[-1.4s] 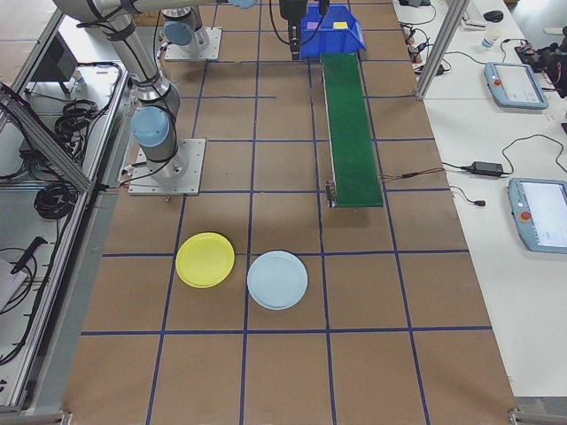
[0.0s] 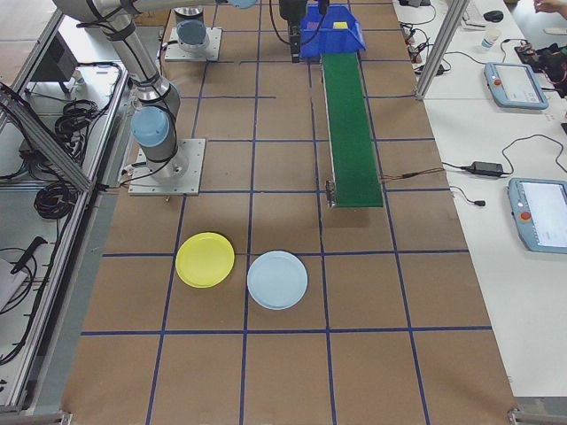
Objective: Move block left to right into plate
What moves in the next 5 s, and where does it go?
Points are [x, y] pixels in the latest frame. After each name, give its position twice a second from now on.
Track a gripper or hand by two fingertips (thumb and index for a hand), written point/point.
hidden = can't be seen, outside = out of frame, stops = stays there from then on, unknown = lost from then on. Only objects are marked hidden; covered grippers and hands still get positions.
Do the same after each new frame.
purple block: hidden hidden hidden hidden hidden [323, 20] [331, 24] [339, 31] [342, 52] [343, 58] [343, 64]
human hand: [540, 10]/[535, 11] [536, 20]/[532, 22] [533, 30]/[528, 33] [530, 39]/[525, 42] stops
robot's left gripper: outside [314, 8]/[313, 19] [314, 17]/[311, 28] [315, 24]/[312, 33] [312, 33]/[311, 36] [316, 3]/[315, 6] outside [338, 33]/[338, 36] [340, 45]/[340, 55] [342, 32]/[342, 43] [339, 1]/[343, 10]

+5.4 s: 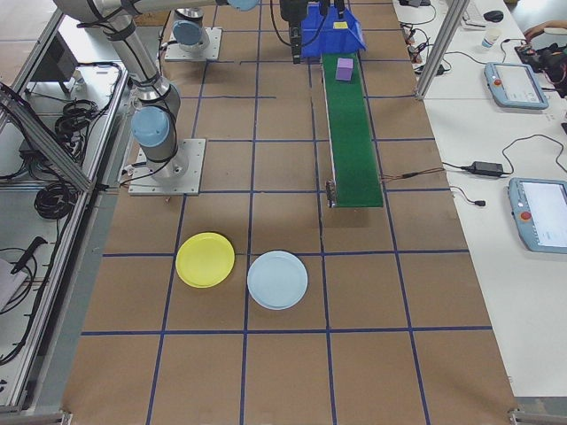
purple block: [344, 69] [345, 74] hidden hidden hidden hidden [350, 101] hidden hidden hidden hidden
yellow block: [340, 28] [340, 28] [340, 19] [339, 9] [339, 8] [341, 29] [343, 50] [343, 57] [344, 65] [344, 71] [345, 76]
robot's left gripper: [339, 8]/[343, 18] [341, 17]/[344, 28] [341, 29]/[344, 37] [341, 22]/[343, 26] outside [338, 18]/[340, 22] [342, 40]/[345, 51] [340, 33]/[343, 45] outside/[327, 7] outside outside
robot's right gripper: [296, 45]/[297, 63] [296, 45]/[297, 63] [301, 49]/[302, 67] [318, 83]/[318, 103] [337, 127]/[336, 149] [342, 137]/[340, 159] [349, 137]/[347, 160] [352, 138]/[351, 160] [349, 135]/[350, 158] [356, 129]/[358, 153] [356, 130]/[358, 155]

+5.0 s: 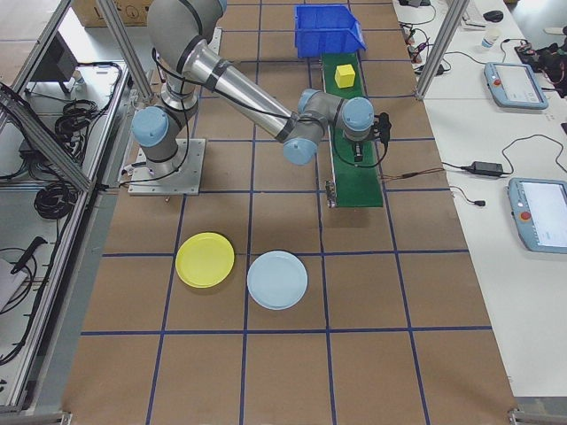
purple block: hidden [353, 135] [354, 142] [355, 150] [356, 159] [353, 171] [338, 196] [303, 244] [284, 263] [273, 274] [273, 274]
yellow block: [345, 76] [345, 82] [347, 87] [347, 93] [348, 99] [349, 105] [349, 111] [351, 118] [352, 125] [353, 131] [353, 137]
robot's right gripper: [356, 130]/[358, 155] [357, 129]/[359, 153] [357, 128]/[358, 153] [358, 131]/[359, 156] [360, 149]/[361, 161] [359, 161]/[361, 172] [343, 189]/[344, 200] [300, 237]/[300, 251] [273, 246]/[271, 275] [278, 243]/[276, 273] [321, 202]/[324, 229]

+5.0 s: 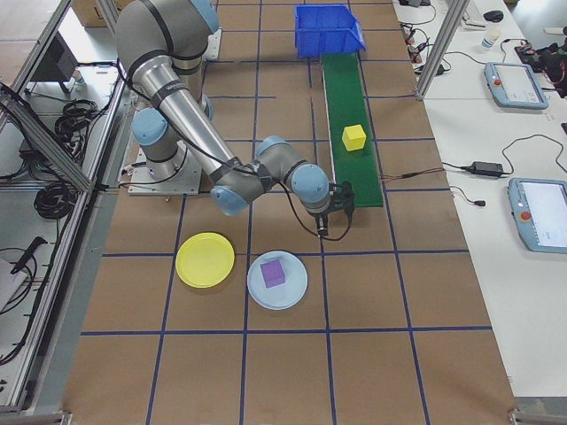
yellow block: [353, 137] [355, 143] [356, 151] [356, 160] [357, 171] [327, 192] [286, 218] [250, 237] [225, 245] [211, 251] [210, 250]
robot's right gripper: [321, 202]/[324, 229] [341, 161]/[343, 187] [353, 136]/[358, 161] [354, 148]/[358, 165] [354, 164]/[358, 178] [342, 183]/[345, 196] [289, 223]/[290, 238] [243, 226]/[239, 244] [230, 228]/[223, 255] [228, 230]/[220, 257] [239, 230]/[232, 258]

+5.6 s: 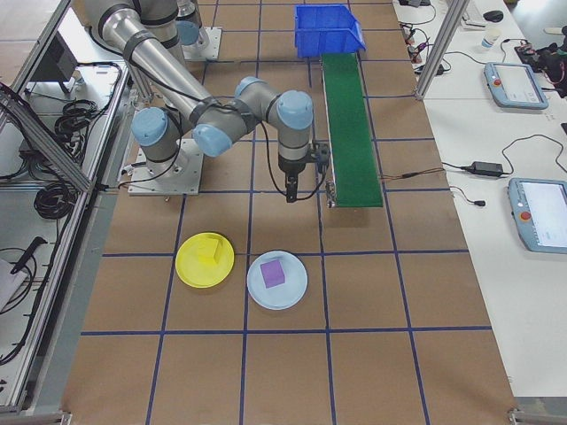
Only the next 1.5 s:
robot's right gripper: [291, 178]/[291, 201] [298, 116]/[298, 137] [290, 64]/[293, 81] [287, 48]/[291, 67]

